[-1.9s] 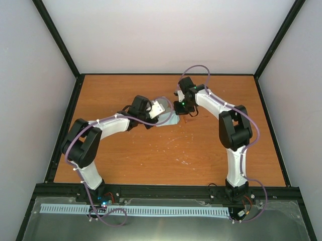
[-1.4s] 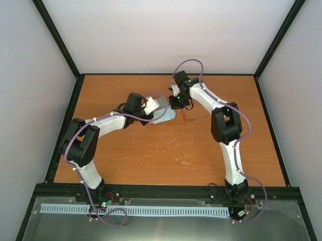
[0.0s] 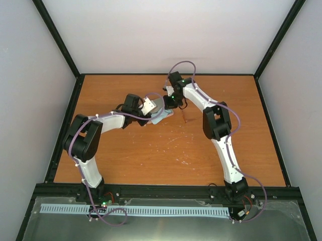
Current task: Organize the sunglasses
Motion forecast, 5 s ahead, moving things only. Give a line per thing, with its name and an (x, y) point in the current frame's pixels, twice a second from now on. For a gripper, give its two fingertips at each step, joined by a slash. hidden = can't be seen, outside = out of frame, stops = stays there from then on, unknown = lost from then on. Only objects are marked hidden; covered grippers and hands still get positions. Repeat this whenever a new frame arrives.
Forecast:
right gripper: (166, 108)/(168, 108) (165, 110)/(167, 110) (165, 110)/(167, 111) (165, 110)/(167, 111) (165, 111)/(166, 111) (164, 111)/(165, 112) (162, 111)/(164, 112) (161, 110)/(163, 111) (162, 113)/(164, 114) (164, 114)/(166, 114) (167, 108)/(168, 109)

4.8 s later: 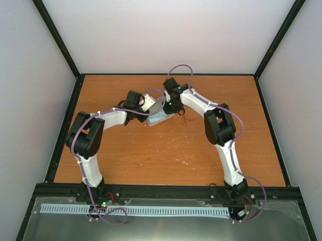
translucent pink sunglasses: (190, 112) (190, 112) (190, 112) (190, 112) (192, 113) (196, 115) (200, 117) (204, 118) (208, 119) (208, 120) (202, 120)
left gripper: (148, 115)/(147, 116) (147, 114)/(146, 115) (150, 101)/(149, 102) stops
right gripper: (166, 112)/(167, 113) (169, 100)/(171, 101) (179, 109)/(184, 109) (179, 110)/(185, 110) (182, 113)/(186, 113) (187, 116)/(190, 116) (191, 118)/(194, 118) (195, 120)/(197, 120) (199, 122)/(201, 122) (200, 123)/(202, 123) (194, 120)/(196, 121)

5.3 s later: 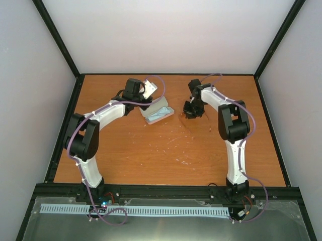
translucent pink sunglasses: (194, 118) (193, 118) (193, 118) (193, 118) (193, 118) (193, 118) (193, 118) (193, 118) (191, 119) (193, 118) (185, 109)
left gripper: (150, 103)/(149, 104) (150, 104)/(149, 105) (149, 104)/(148, 105) (149, 104)/(148, 105) (149, 105)/(148, 106) (148, 106)/(147, 107) (148, 106)/(147, 107) (148, 106)/(147, 107) (148, 106)/(147, 107) (149, 104)/(148, 105) (157, 96)/(156, 97)
right gripper: (187, 115)/(190, 117) (186, 113)/(190, 116) (186, 113)/(191, 116) (190, 111)/(198, 116) (189, 113)/(198, 116) (188, 114)/(197, 116) (188, 113)/(196, 116) (190, 113)/(193, 115) (190, 113)/(193, 115) (194, 112)/(196, 113) (187, 103)/(188, 104)

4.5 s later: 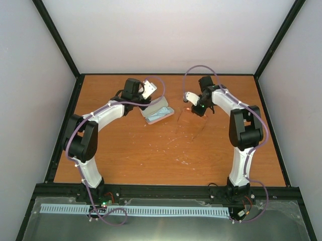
translucent pink sunglasses: (193, 118) (185, 109) (177, 100) (175, 93) (175, 94) (175, 96) (174, 95) (172, 95) (176, 94) (176, 88) (175, 93)
left gripper: (149, 103)/(148, 104) (157, 95)/(156, 97) (165, 87)/(164, 89) (167, 83)/(166, 85) (166, 82)/(165, 84) (166, 81)/(166, 83) (174, 83)/(174, 84) (179, 84)/(178, 85) (163, 65)/(163, 67) (177, 92)/(177, 93) (179, 95)/(178, 96)
right gripper: (195, 112)/(197, 113) (187, 102)/(188, 104) (178, 93)/(179, 94) (176, 86)/(176, 88) (178, 88)/(178, 90) (179, 90)/(179, 91) (175, 89)/(175, 91) (173, 88)/(173, 90) (177, 89)/(177, 90) (177, 84)/(177, 86) (174, 88)/(174, 90)

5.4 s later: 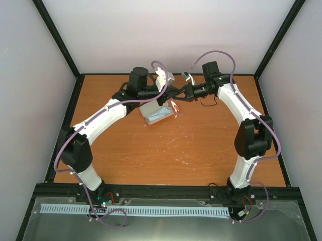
light blue cleaning cloth: (159, 114) (159, 114) (159, 114) (159, 115) (159, 115) (161, 117) (162, 118) stops
pink glasses case: (157, 110) (157, 110) (157, 110) (157, 111) (157, 111) (158, 112) (160, 113) (160, 114) stops
translucent pink sunglasses: (175, 104) (175, 100) (175, 97) (173, 98) (169, 101) (168, 106) (167, 109) (163, 113) (163, 115) (164, 115) (164, 117)
left gripper: (181, 90)/(181, 92) (162, 78)/(161, 80) (144, 77)/(143, 79) (141, 93)/(140, 94) (143, 103)/(142, 104) (148, 105)/(147, 107) (150, 107)/(149, 109) (152, 107)/(151, 109) stops
right gripper: (172, 96)/(173, 98) (175, 94)/(175, 95) (177, 92)/(177, 94) (174, 94)/(174, 95) (170, 97)/(171, 98) (169, 101)/(169, 103) (168, 105)/(169, 107) (165, 109)/(165, 111) (165, 110)/(165, 112) (165, 111)/(166, 113) (166, 115)/(166, 116)

